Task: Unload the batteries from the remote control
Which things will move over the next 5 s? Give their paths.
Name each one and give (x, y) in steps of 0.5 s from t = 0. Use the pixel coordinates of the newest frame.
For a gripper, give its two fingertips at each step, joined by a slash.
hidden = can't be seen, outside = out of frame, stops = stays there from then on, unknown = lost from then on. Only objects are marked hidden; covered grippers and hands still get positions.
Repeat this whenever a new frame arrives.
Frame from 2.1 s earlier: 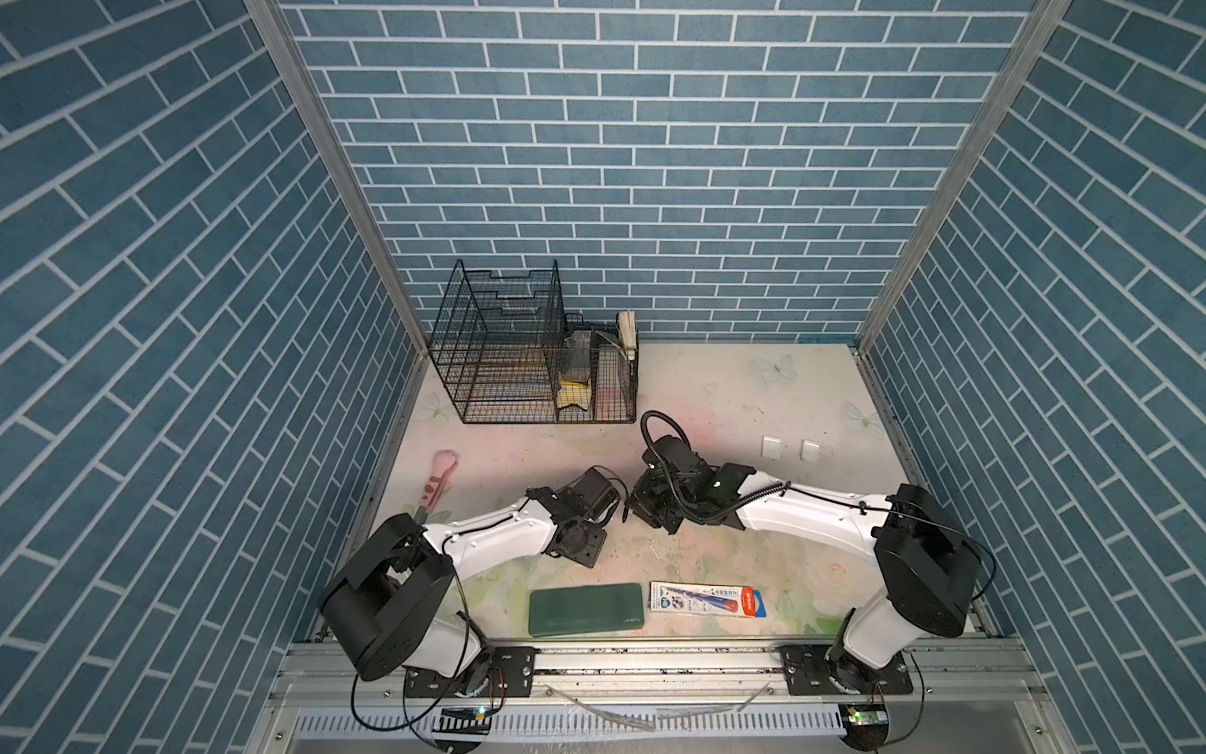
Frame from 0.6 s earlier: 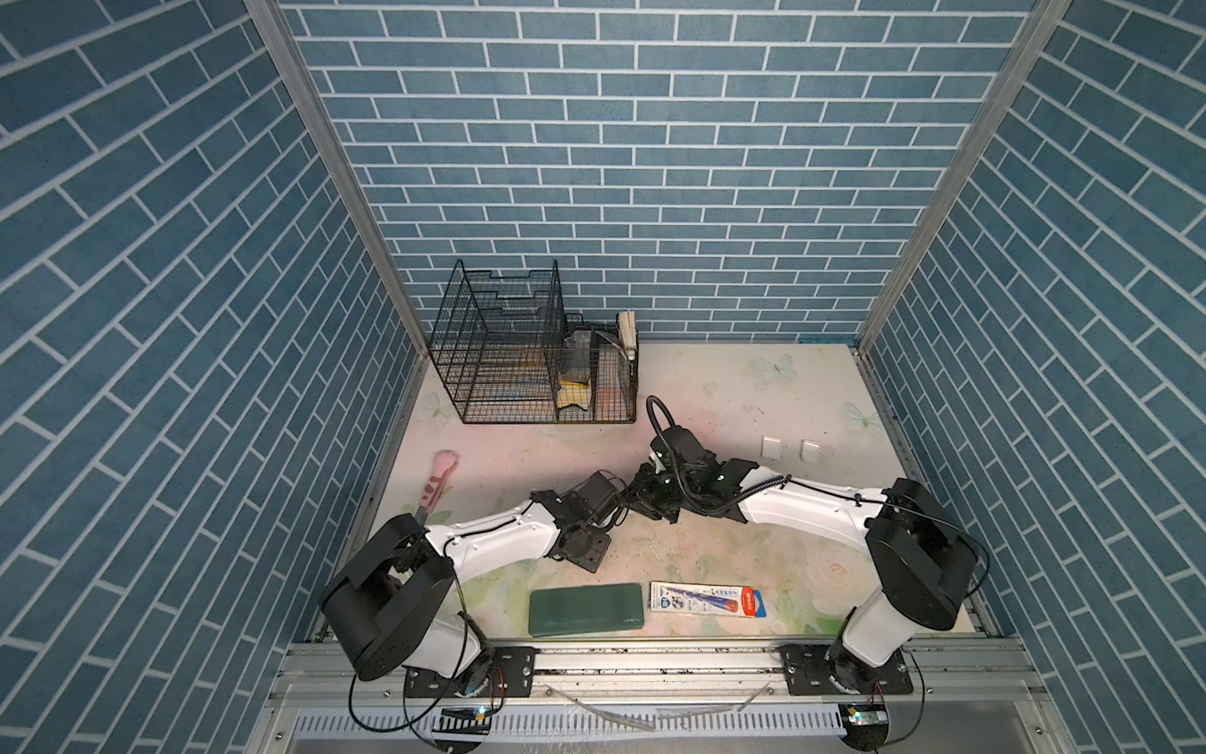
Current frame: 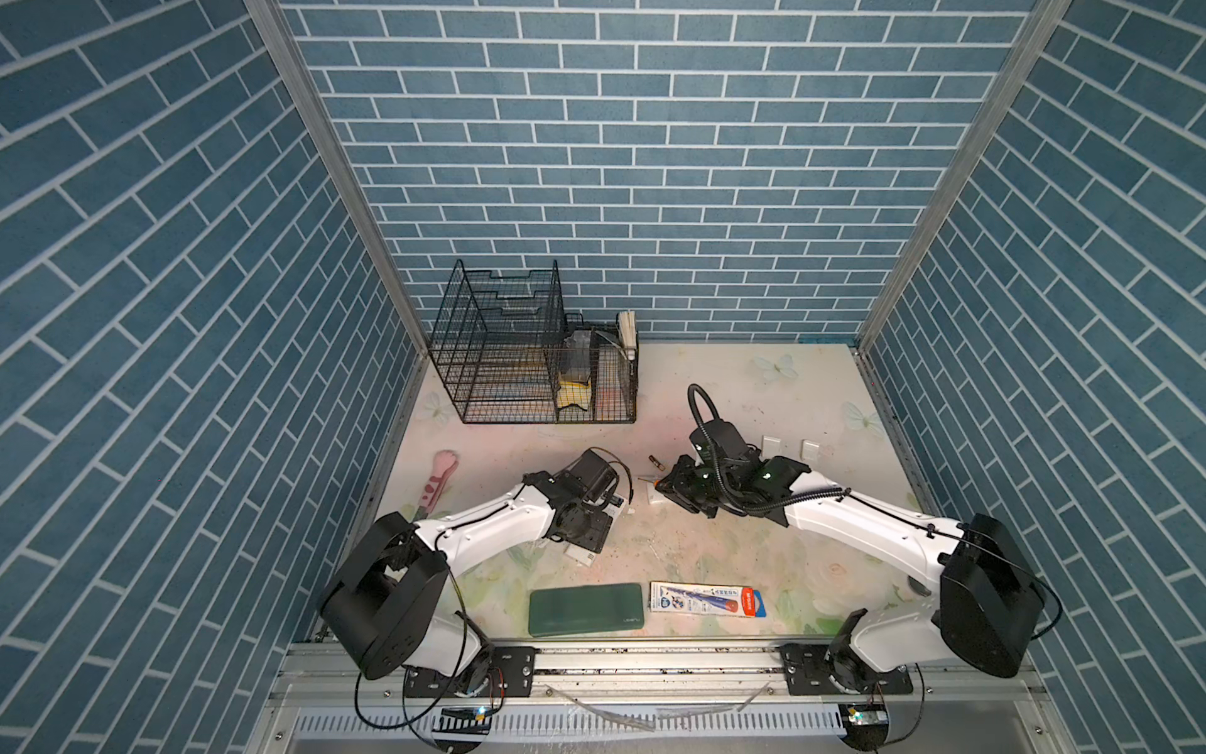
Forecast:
orange-handled screwdriver: (660, 484) (667, 486) (652, 489) (639, 494) stops
robot's right gripper: (658, 487)/(664, 492) (667, 488)/(674, 493) (654, 491)/(660, 496) (637, 496)/(643, 501) stops

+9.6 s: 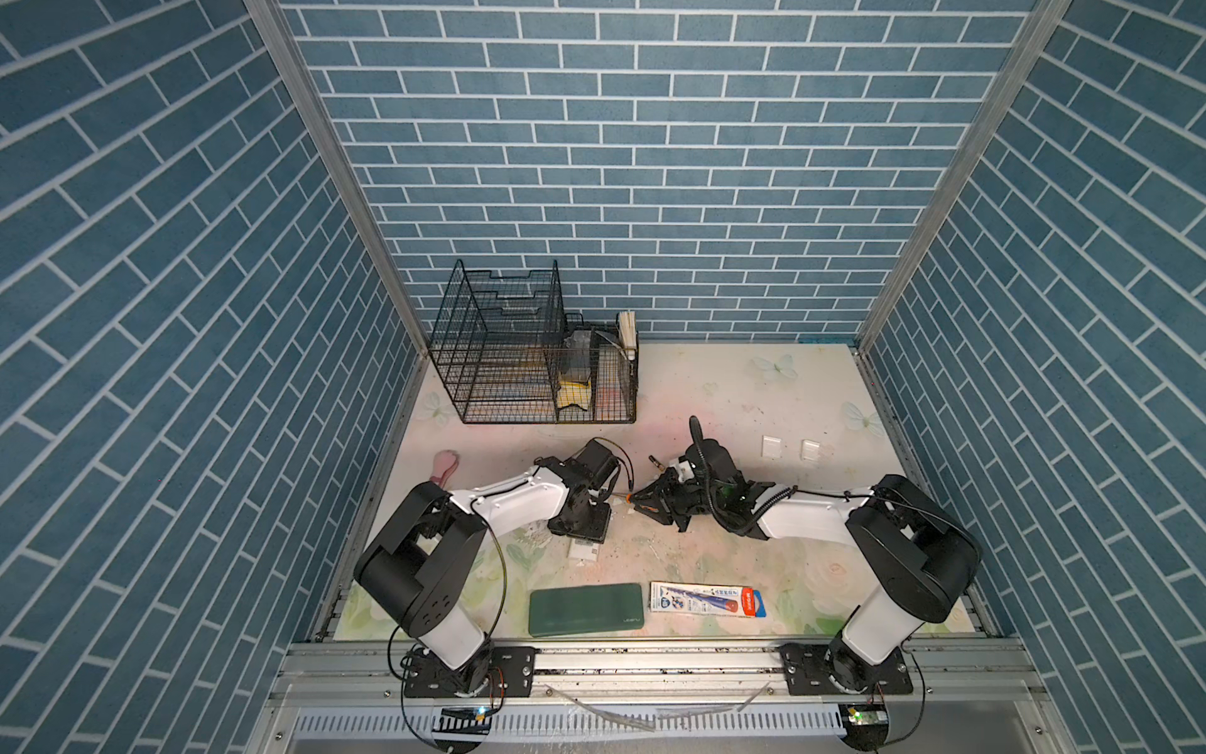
white remote control: (592, 530) (592, 530) (592, 530) (592, 530) (593, 528) (592, 525) (584, 509) (591, 489) stops
orange-handled screwdriver: (631, 498) (631, 496) (631, 496) (633, 496) (631, 483) (648, 476) (656, 471) (655, 469) (660, 479) (663, 484) (648, 491)
robot's left gripper: (578, 531)/(603, 536) (578, 531)/(603, 536) (578, 530)/(603, 537) (578, 530)/(603, 537) (579, 528)/(603, 536) (561, 524)/(599, 535) (525, 525)/(566, 529) (537, 491)/(576, 491) (562, 484)/(598, 479) (574, 485)/(607, 483) (575, 491)/(599, 492)
robot's right gripper: (630, 499)/(633, 506) (628, 497)/(632, 504) (628, 496)/(632, 503) (628, 496)/(633, 502) (627, 484)/(632, 490) (646, 477)/(651, 482) (663, 476)/(668, 481) (653, 469)/(659, 473) (660, 482)/(666, 486) (661, 486)/(668, 489) (649, 496)/(656, 499)

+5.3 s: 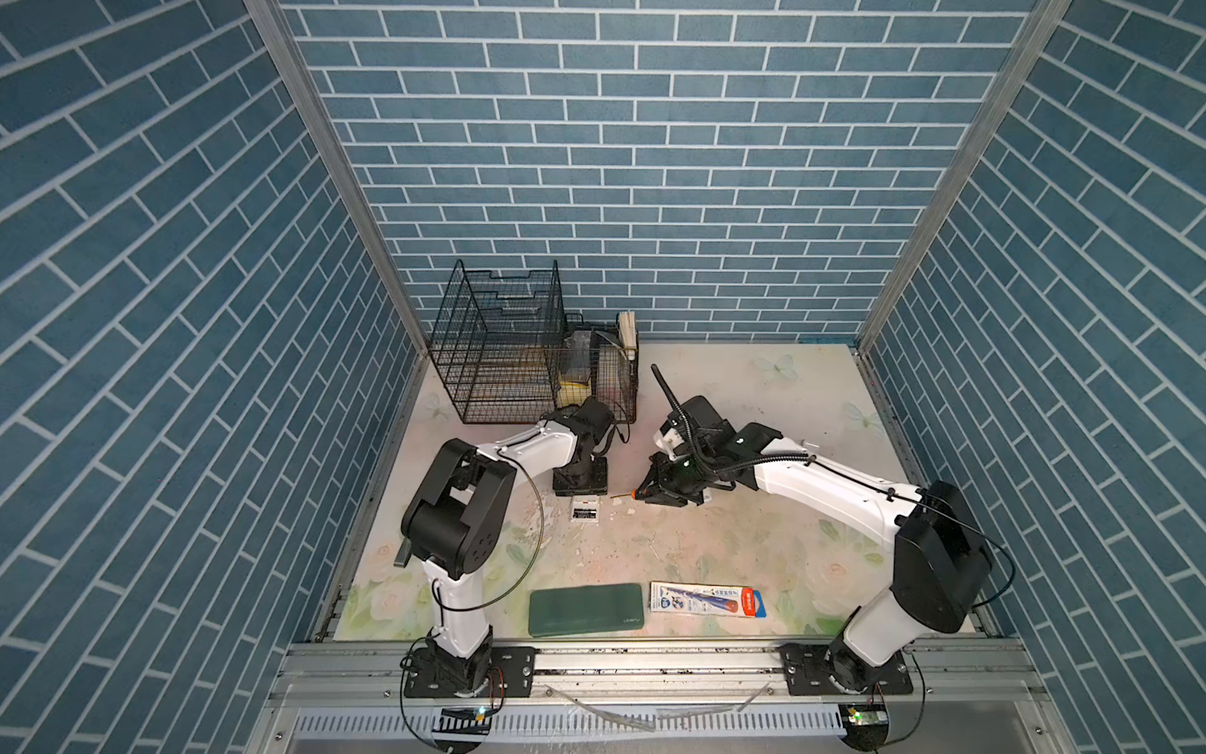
orange-handled screwdriver: (639, 496) (629, 505) (625, 505) (620, 504) (619, 505) (616, 503) (597, 496) (603, 496) (626, 500) (620, 496) (616, 494)
robot's right gripper: (637, 497)/(644, 499) (629, 508)/(636, 510) (621, 502)/(628, 505) (619, 505)/(626, 507) (618, 507)/(626, 510) (614, 506)/(621, 509) (594, 495)/(600, 499) (610, 508)/(616, 511) (625, 501)/(633, 503) (619, 495)/(627, 497) (615, 493)/(623, 496)

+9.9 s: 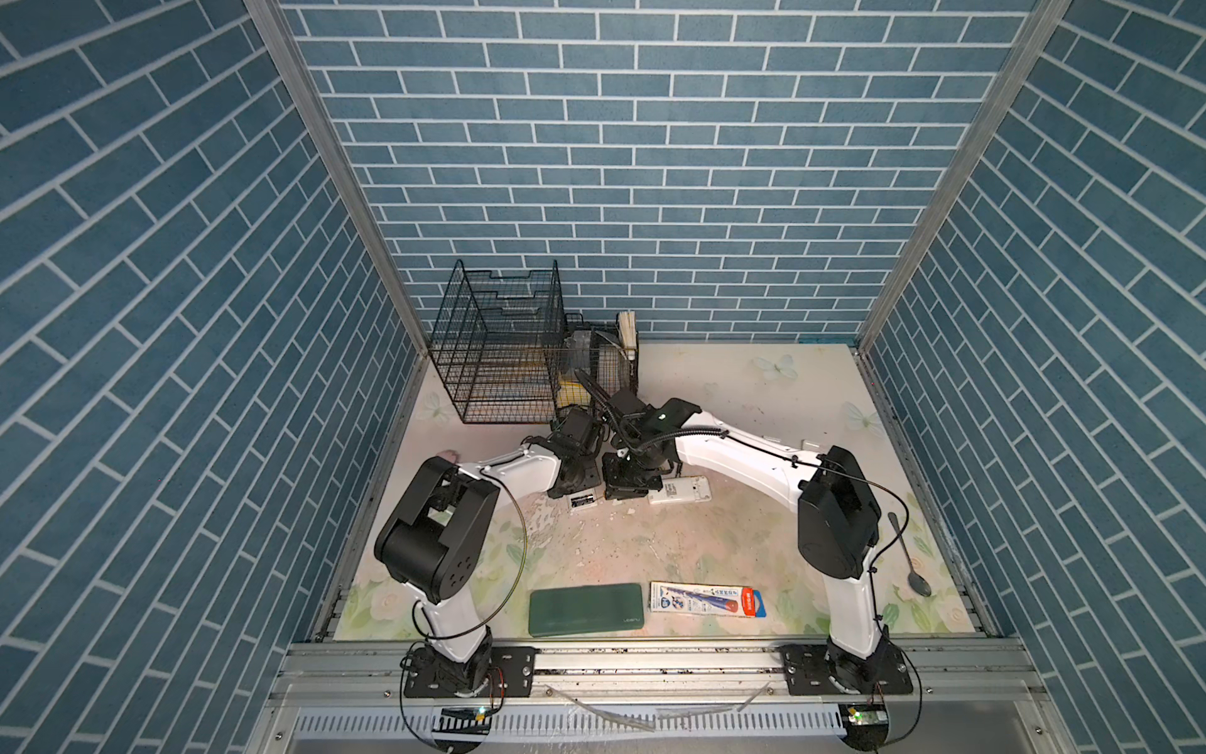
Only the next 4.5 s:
white remote control: (577, 479) (577, 479) (575, 478) (575, 476) (575, 475) (575, 475) (573, 475) (571, 475) (580, 474) (601, 473)
orange-handled screwdriver: (609, 494) (607, 496) (608, 497) (609, 497) (608, 496) (607, 496) (601, 493) (589, 492) (600, 498) (639, 503)
robot's left gripper: (569, 485)/(592, 478) (569, 487)/(592, 479) (567, 486)/(590, 479) (567, 485)/(589, 478) (567, 485)/(589, 477) (566, 484)/(588, 476) (565, 481)/(586, 471) (567, 470)/(583, 461) (573, 470)/(579, 466) (596, 503)/(611, 491)
robot's right gripper: (607, 498)/(616, 498) (605, 499)/(614, 500) (605, 500)/(613, 502) (606, 499)/(614, 502) (605, 498)/(611, 502) (603, 498)/(610, 502) (602, 497)/(609, 501) (578, 496)/(584, 499) (603, 501)/(610, 503) (638, 507)/(645, 509)

